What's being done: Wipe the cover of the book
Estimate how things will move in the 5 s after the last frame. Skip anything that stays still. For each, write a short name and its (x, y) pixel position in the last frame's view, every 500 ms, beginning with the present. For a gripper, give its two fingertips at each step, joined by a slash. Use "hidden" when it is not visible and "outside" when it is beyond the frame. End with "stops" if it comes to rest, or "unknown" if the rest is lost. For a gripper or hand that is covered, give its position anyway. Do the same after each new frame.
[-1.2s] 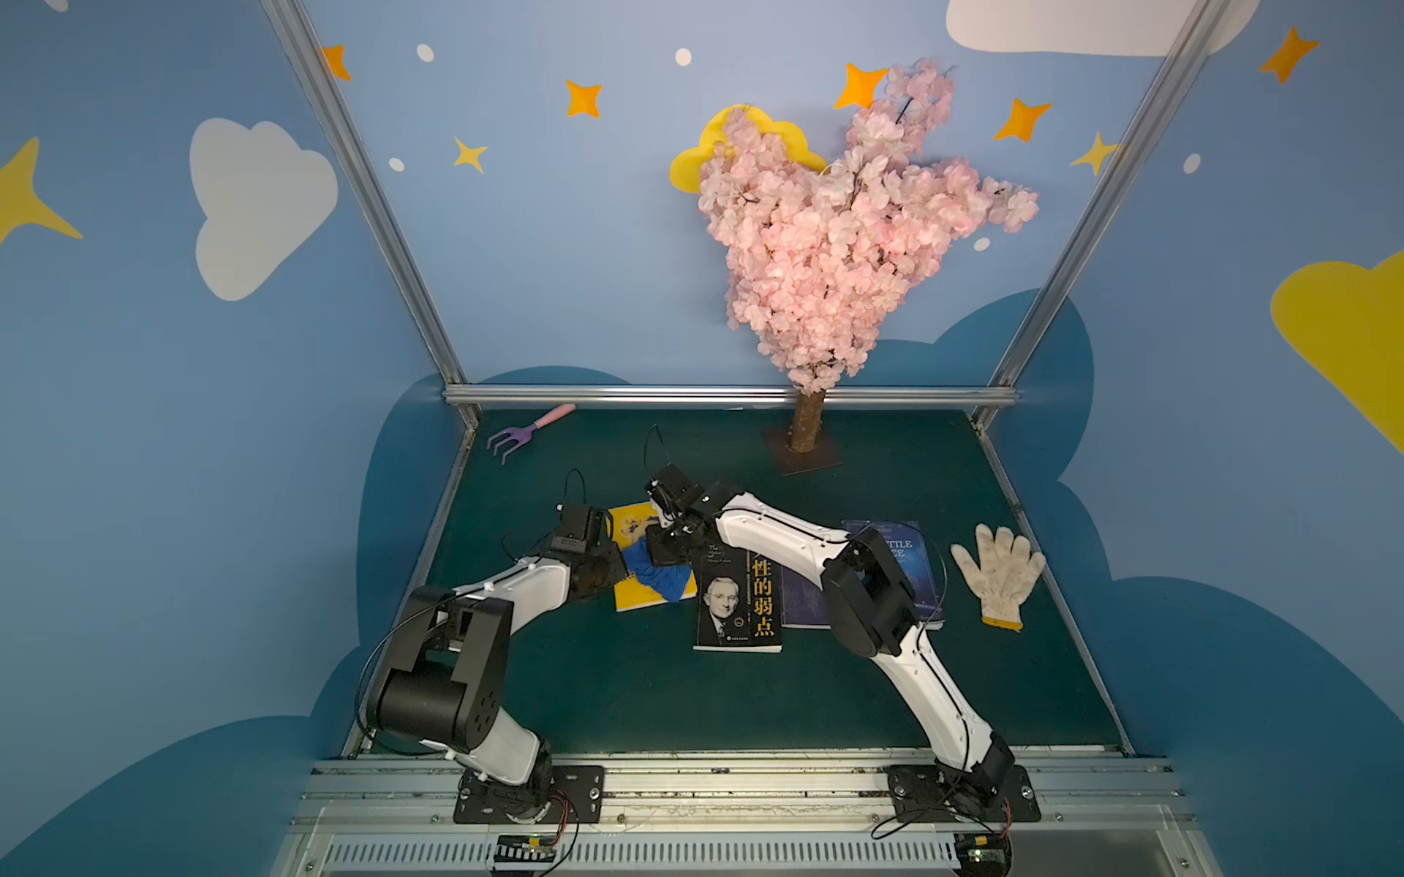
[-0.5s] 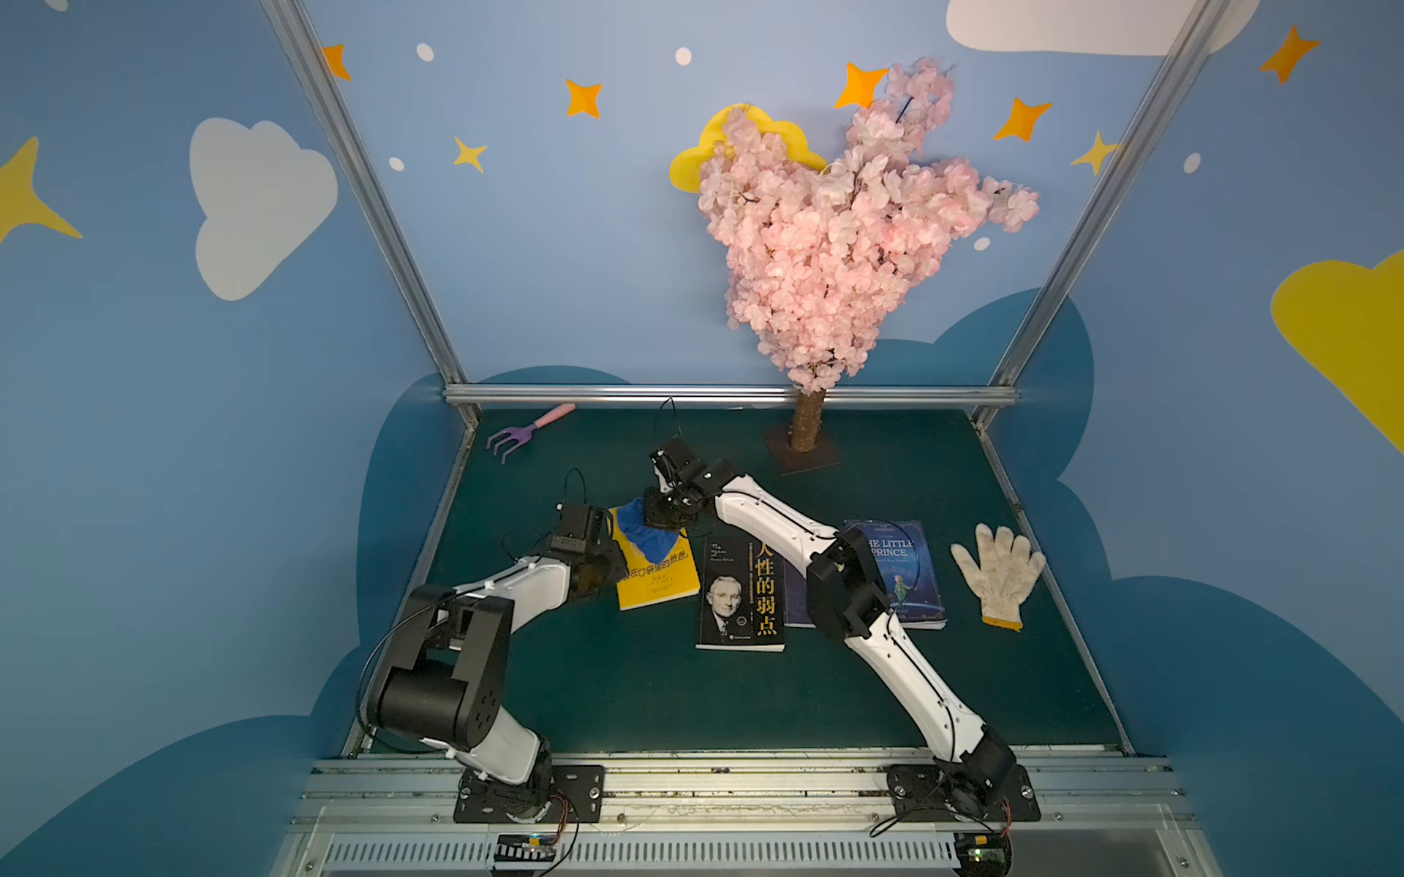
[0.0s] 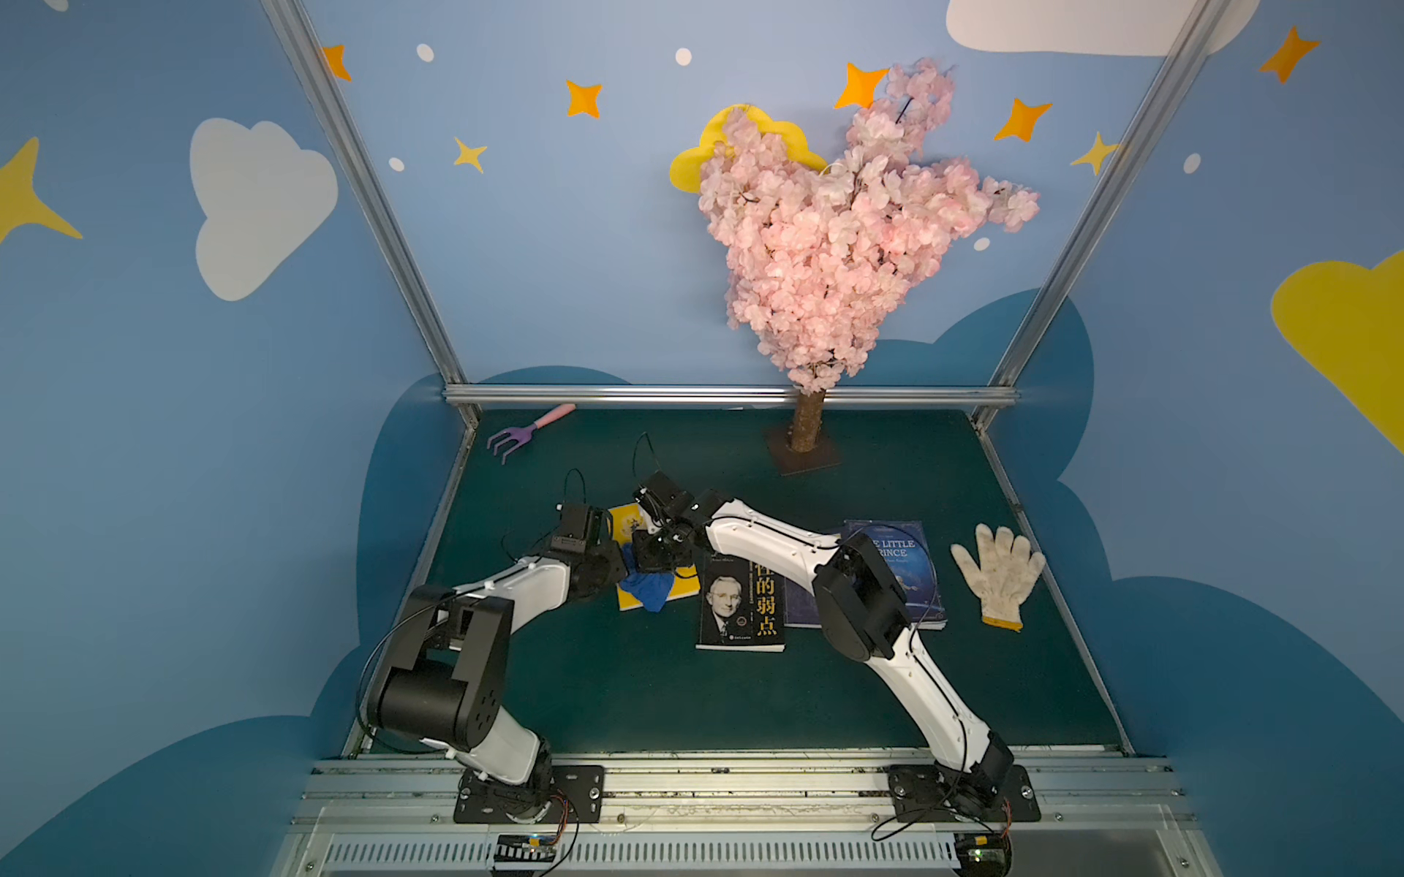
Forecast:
blue cloth: (645, 579) (671, 535) (651, 559) (666, 560) (672, 565) (663, 564) (654, 562) (646, 549) (648, 547) (652, 583) (654, 572)
right gripper: (645, 566)/(652, 568) (676, 526)/(682, 528) (653, 550)/(660, 552) (666, 549)/(673, 551) (675, 552)/(681, 555) (665, 551)/(672, 554) (656, 551)/(663, 553) (651, 541)/(657, 543) (654, 538)/(661, 540) (652, 572)/(659, 574) (656, 561)/(663, 563)

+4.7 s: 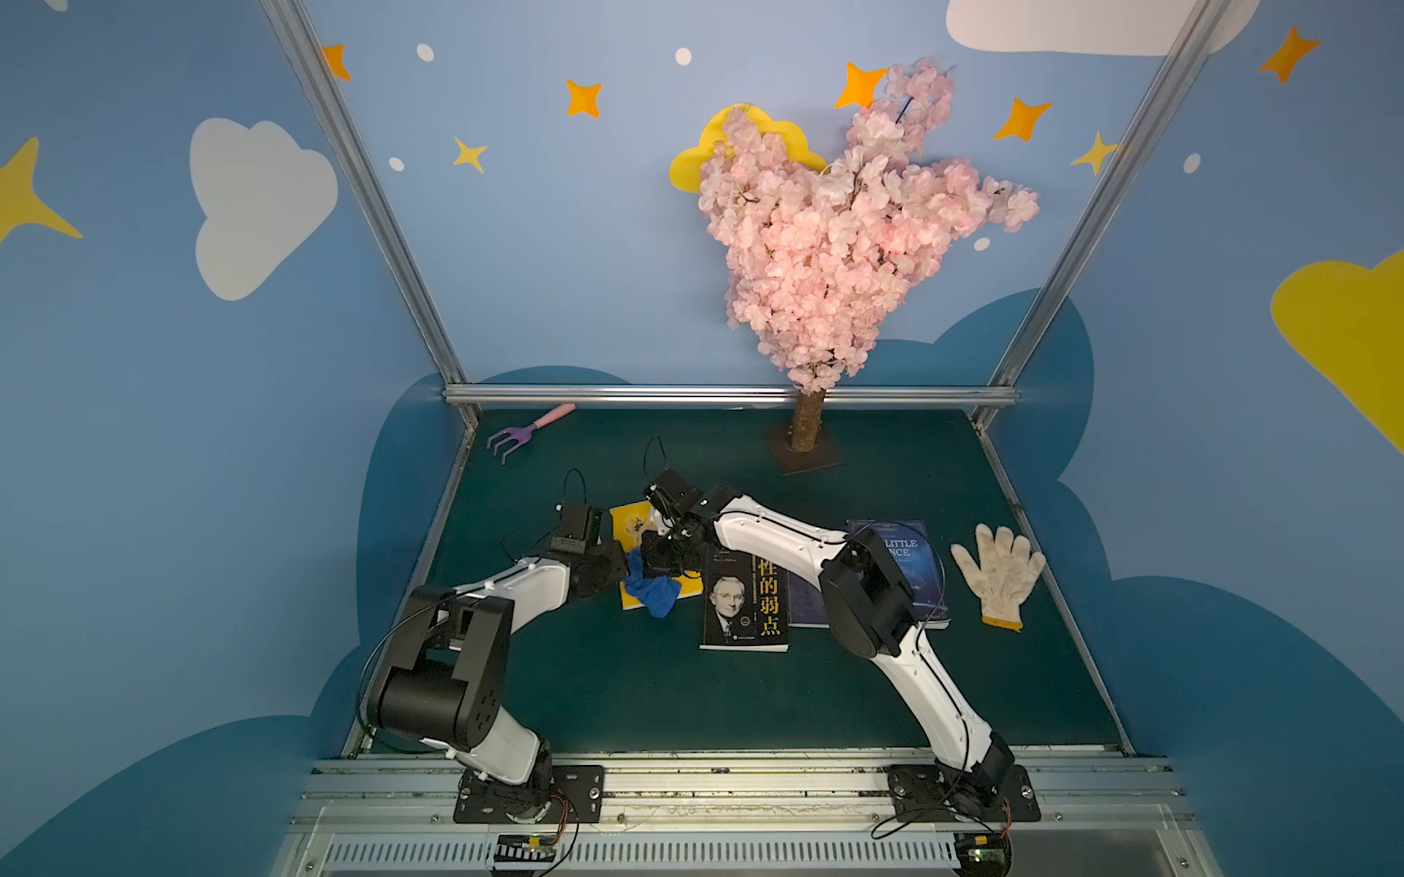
blue cloth: (654, 581) (654, 565) (660, 559) (699, 554) (737, 536) (754, 515) stops
left gripper: (623, 568)/(623, 574) (623, 568)/(623, 574) (623, 568)/(623, 574) (623, 568)/(623, 574) (624, 568)/(624, 574) (625, 568)/(625, 574) (625, 569)/(625, 576) (616, 575)/(616, 582) (594, 531)/(572, 534) (583, 523)/(559, 524) (577, 533)/(562, 533)
right gripper: (654, 570)/(660, 572) (658, 554)/(664, 556) (666, 547)/(673, 549) (704, 539)/(711, 542) (742, 518)/(754, 521) (760, 492)/(784, 498) (833, 494)/(857, 496) (899, 563)/(921, 563) (930, 521)/(953, 521) (930, 502)/(954, 502) (921, 500)/(945, 500)

